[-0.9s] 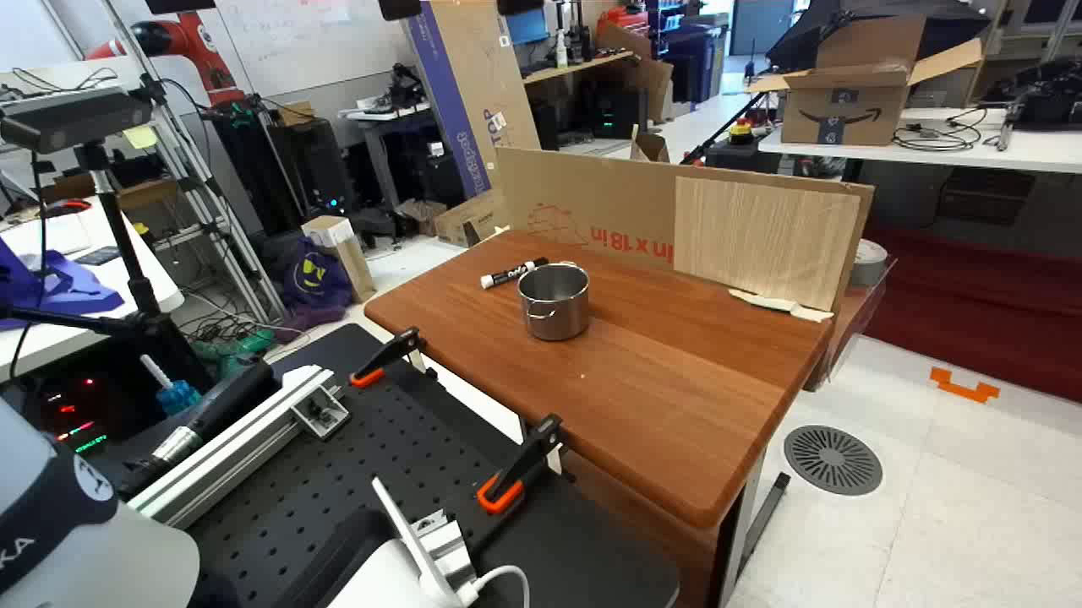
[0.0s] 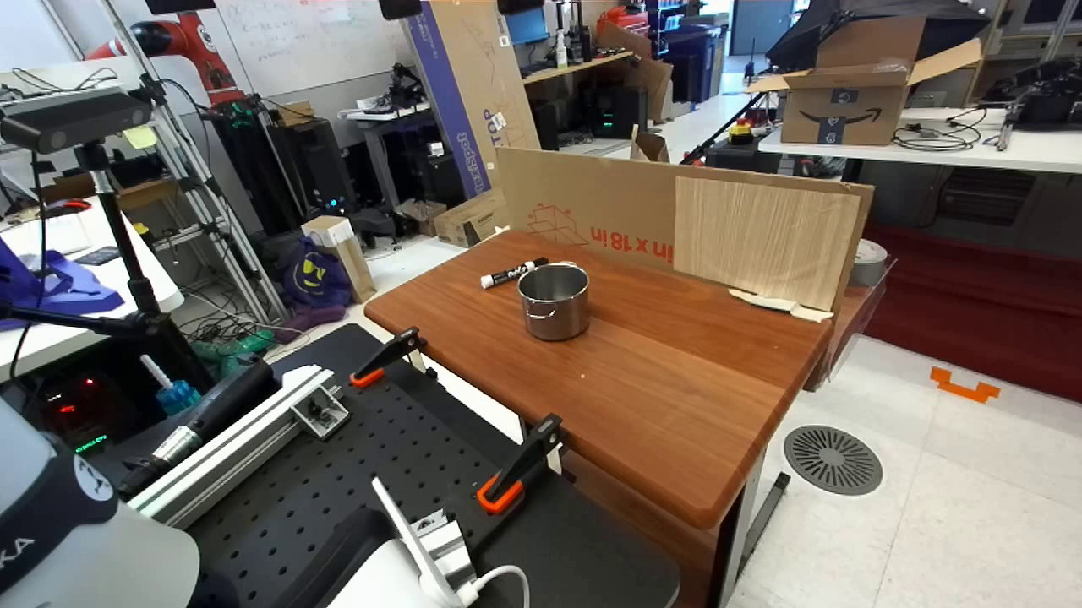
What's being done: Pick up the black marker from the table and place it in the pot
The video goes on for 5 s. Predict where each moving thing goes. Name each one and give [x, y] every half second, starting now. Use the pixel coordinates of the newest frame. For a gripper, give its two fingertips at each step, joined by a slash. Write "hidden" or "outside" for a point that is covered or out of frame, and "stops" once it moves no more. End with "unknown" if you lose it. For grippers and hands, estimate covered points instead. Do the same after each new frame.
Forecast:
gripper: [520, 10]/[409, 18] [487, 52]/[413, 47] [480, 106]/[444, 96] [479, 166]/[463, 143] [487, 195]/[478, 171] [506, 227]/[499, 208] [524, 249]/[516, 234] [536, 262]/[527, 250] [545, 270]/[536, 259] [546, 268]/[541, 263] [546, 261]/[543, 258]

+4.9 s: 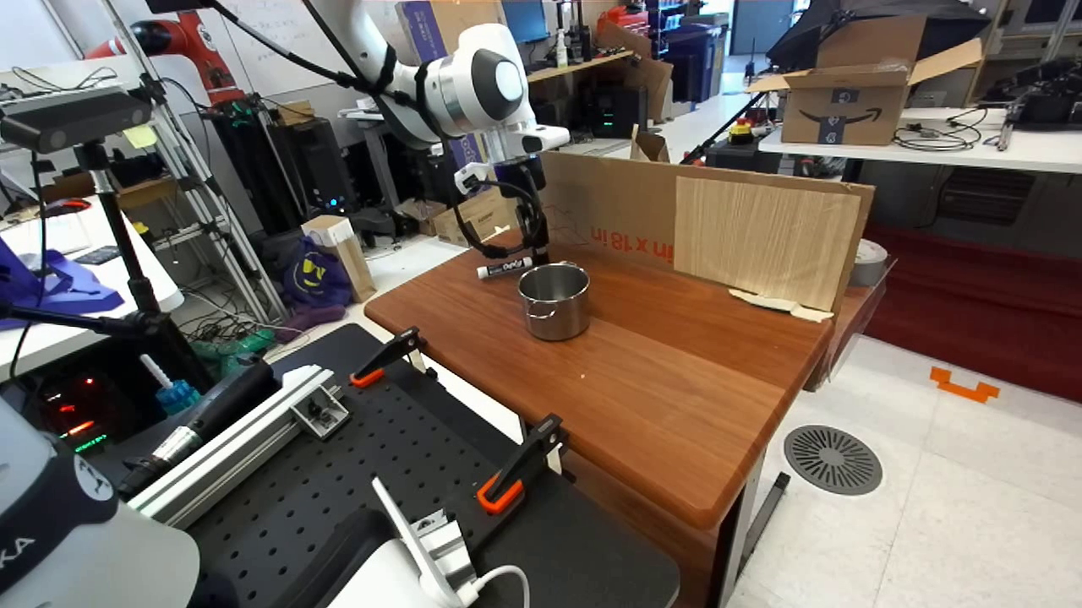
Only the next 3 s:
black marker: [512, 265] [523, 218] [542, 215] [559, 225] [562, 250] [562, 272] [567, 283]
gripper: [546, 264]/[543, 261] [558, 215]/[555, 213] [585, 194]/[583, 192] [605, 209]/[605, 207] [610, 232]/[612, 228] [601, 258]/[602, 254] [606, 264]/[608, 258]

